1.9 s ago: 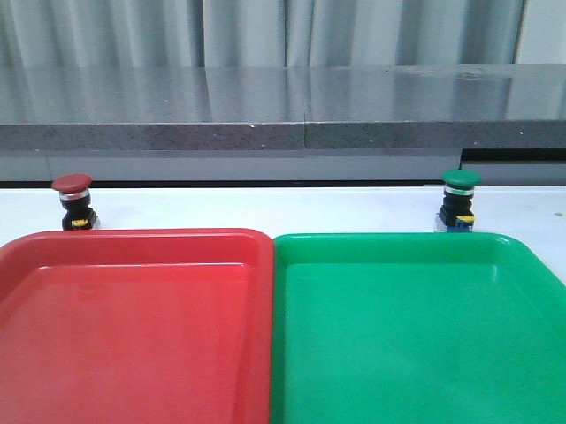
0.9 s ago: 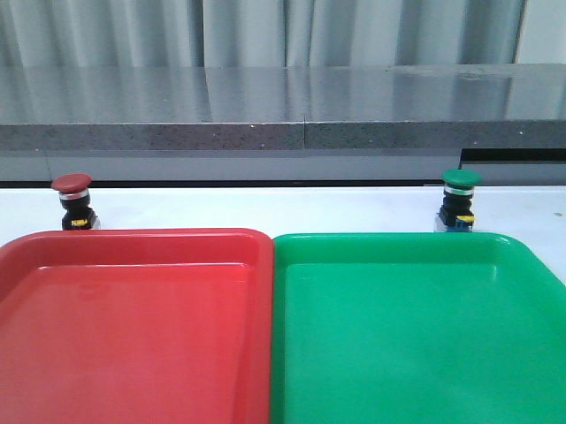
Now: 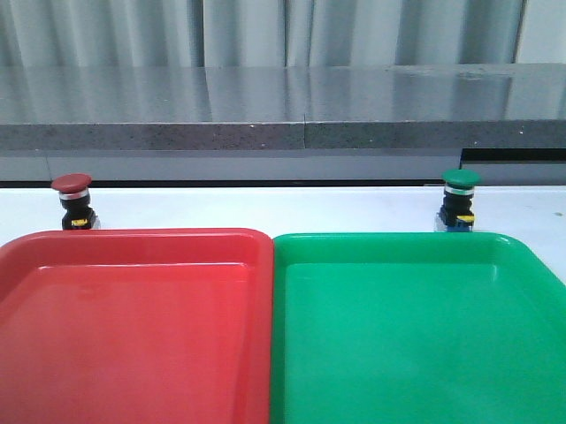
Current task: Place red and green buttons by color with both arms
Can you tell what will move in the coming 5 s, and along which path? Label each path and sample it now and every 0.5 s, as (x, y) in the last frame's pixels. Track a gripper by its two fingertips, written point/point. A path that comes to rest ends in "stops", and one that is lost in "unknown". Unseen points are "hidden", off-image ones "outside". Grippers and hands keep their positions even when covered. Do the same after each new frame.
red push button: (76, 207) (76, 207) (76, 207) (76, 207) (74, 207) (76, 172) (92, 158) (117, 226) (124, 255) stops
left gripper: outside outside (0, 120)/(85, 116) (21, 180)/(102, 172) (41, 194)/(91, 188) (45, 154)/(88, 149) (57, 135)/(102, 129) (83, 201)/(131, 196) (88, 233)/(140, 228) (75, 234)/(157, 227) (25, 124)/(113, 108)

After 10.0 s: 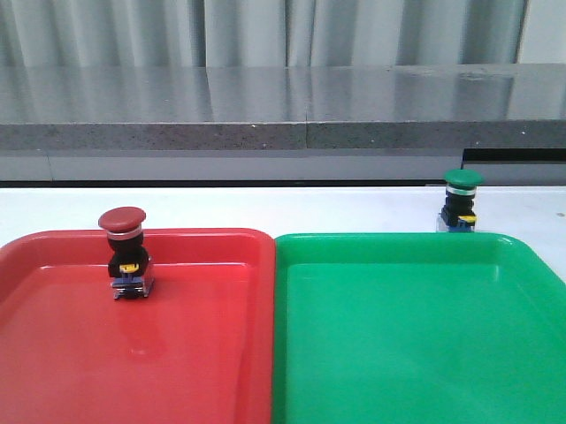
green push button: (458, 204) (458, 204) (458, 204) (458, 204) (458, 204) (458, 204) (459, 204) (460, 202) (436, 185) (420, 219) (416, 252)
right gripper: outside outside outside outside outside outside (436, 187)/(493, 190) (444, 190)/(482, 192) (419, 168)/(463, 170) (401, 203)/(447, 204) (392, 239)/(441, 239)

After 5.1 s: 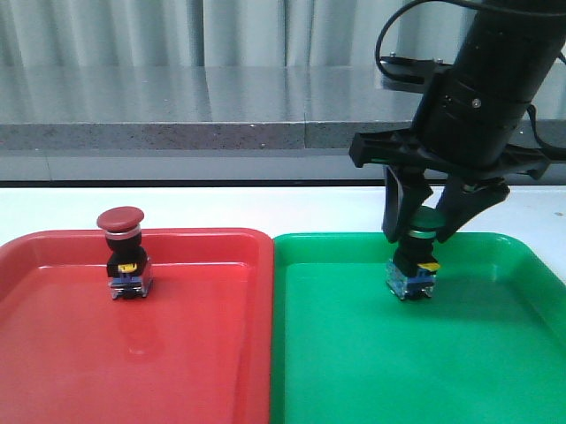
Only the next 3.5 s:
right gripper: (391, 241)/(440, 241) (384, 172)/(453, 175) outside outside outside outside outside outside

